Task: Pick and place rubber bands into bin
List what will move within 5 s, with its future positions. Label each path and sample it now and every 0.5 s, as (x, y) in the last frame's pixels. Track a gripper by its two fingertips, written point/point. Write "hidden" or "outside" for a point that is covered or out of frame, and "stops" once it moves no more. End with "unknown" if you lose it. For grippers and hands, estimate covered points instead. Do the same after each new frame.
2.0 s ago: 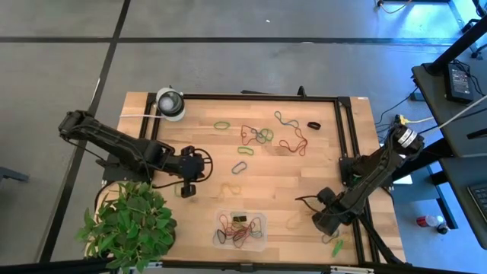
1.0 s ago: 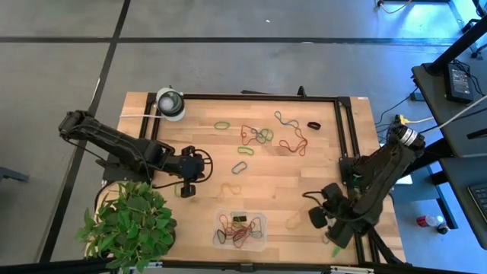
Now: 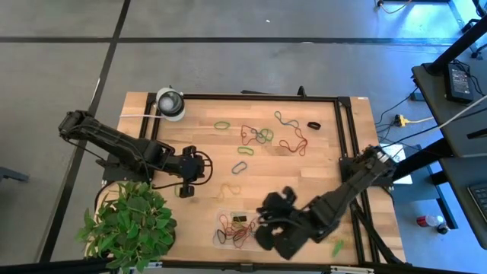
robot's left gripper: (204, 177)/(204, 177) (204, 178)/(204, 178) (205, 175)/(205, 175) (205, 173)/(205, 175) (194, 169)/(195, 177) (179, 174)/(179, 182) (182, 181)/(181, 188) (183, 182)/(183, 182) (212, 185)/(212, 185) (241, 211)/(241, 211) (236, 222)/(236, 226)
robot's right gripper: (256, 211)/(256, 211) (247, 226)/(247, 226) (254, 233)/(254, 233) (250, 236)/(254, 231) (270, 220)/(270, 219) (280, 231)/(280, 230) (287, 230)/(287, 230) (294, 226)/(294, 226) (310, 215)/(310, 215) (317, 208)/(317, 208) (318, 209)/(318, 208)

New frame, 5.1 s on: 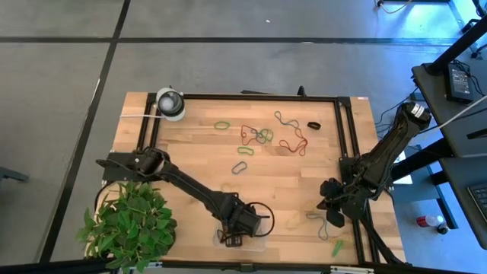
long blue rubber band: (319, 225) (319, 225) (319, 225) (319, 225) (319, 225) hidden hidden hidden hidden (234, 223) (234, 223)
robot's left gripper: (236, 221)/(236, 226) (238, 201)/(238, 203) (213, 174)/(213, 174) (201, 172)/(201, 172) stops
robot's right gripper: (318, 209)/(318, 209) (317, 211)/(317, 211) (332, 216)/(332, 216) (326, 225)/(333, 222) (323, 223)/(325, 222) (319, 219)/(319, 219) (284, 211)/(284, 211) (254, 222)/(254, 222) (240, 227)/(242, 222) (251, 207)/(253, 202) (253, 169)/(254, 168)

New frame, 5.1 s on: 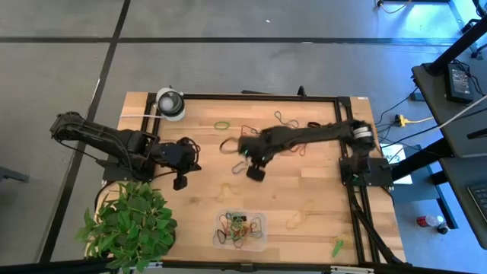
long red rubber band: (292, 145) (292, 145) (292, 145) (292, 145) hidden hidden hidden hidden hidden hidden (250, 228)
robot's left gripper: (201, 169)/(201, 169) (203, 154)/(203, 154) (204, 145)/(204, 145) (203, 142)/(203, 142) (204, 142)/(204, 142) (204, 144)/(204, 144) (204, 144)/(204, 144) (204, 146)/(204, 146) (205, 148)/(205, 148) (208, 152)/(209, 152) (220, 146)/(220, 148)
robot's right gripper: (255, 162)/(255, 162) (281, 144)/(283, 141) (287, 147)/(289, 143) (283, 138)/(283, 138) (273, 142)/(273, 142) (242, 198)/(242, 198) (249, 221)/(249, 221) (252, 230)/(254, 228) (252, 231)/(256, 224) (263, 222)/(263, 222) (283, 204)/(283, 204)

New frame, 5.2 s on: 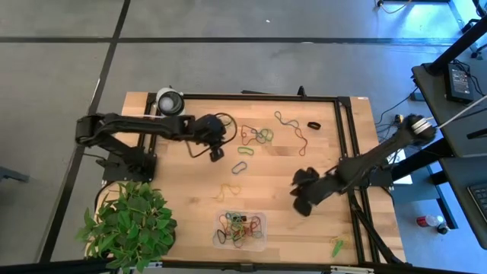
long red rubber band: (248, 135) (248, 135) (248, 135) (248, 135) (247, 135) (247, 146) (248, 181) (248, 202) hidden hidden (240, 228)
robot's left gripper: (225, 139)/(226, 143) (247, 124)/(249, 129) (245, 123)/(246, 127) (244, 125)/(246, 129) (240, 130)/(240, 130) (244, 132)/(244, 132) (250, 158)/(250, 158) (248, 203)/(248, 203) (242, 225)/(242, 225) (235, 226)/(237, 230) (241, 199)/(244, 204)
robot's right gripper: (291, 195)/(291, 194) (300, 177)/(300, 177) (300, 174)/(300, 174) (299, 169)/(299, 169) (299, 169)/(299, 169) (299, 173)/(299, 173) stops

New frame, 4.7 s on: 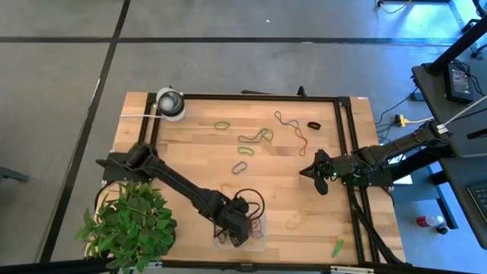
robot's left gripper: (234, 223)/(237, 228) (232, 171)/(236, 175) (222, 128)/(229, 133) (211, 123)/(220, 126) (209, 123)/(217, 125) (212, 132)/(218, 133) (216, 133)/(216, 133) (221, 126)/(221, 126) (234, 171)/(234, 171) (242, 216)/(242, 216) (236, 223)/(238, 226)

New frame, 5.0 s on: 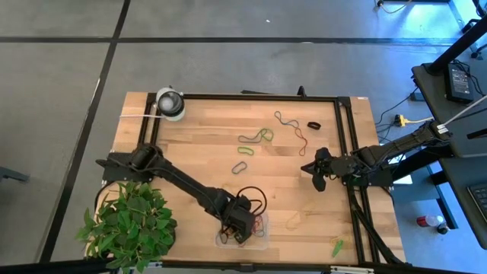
long blue rubber band: (286, 120) (286, 120) (286, 120) (286, 120) (286, 120) (286, 120) (286, 121) (285, 133) (270, 172) (250, 204) hidden
robot's left gripper: (236, 223)/(238, 226) (229, 205)/(233, 210) (214, 183)/(214, 183) (202, 172)/(202, 172) (200, 163)/(200, 163) (200, 153)/(200, 153) stops
robot's right gripper: (301, 169)/(301, 168) (300, 169)/(300, 168) (295, 165)/(295, 164) (286, 148)/(286, 148) (289, 128)/(295, 126) (286, 123)/(295, 120) (288, 127)/(289, 127) (289, 128)/(289, 128) (266, 160)/(266, 160) (243, 213)/(243, 213) (249, 228)/(250, 228)

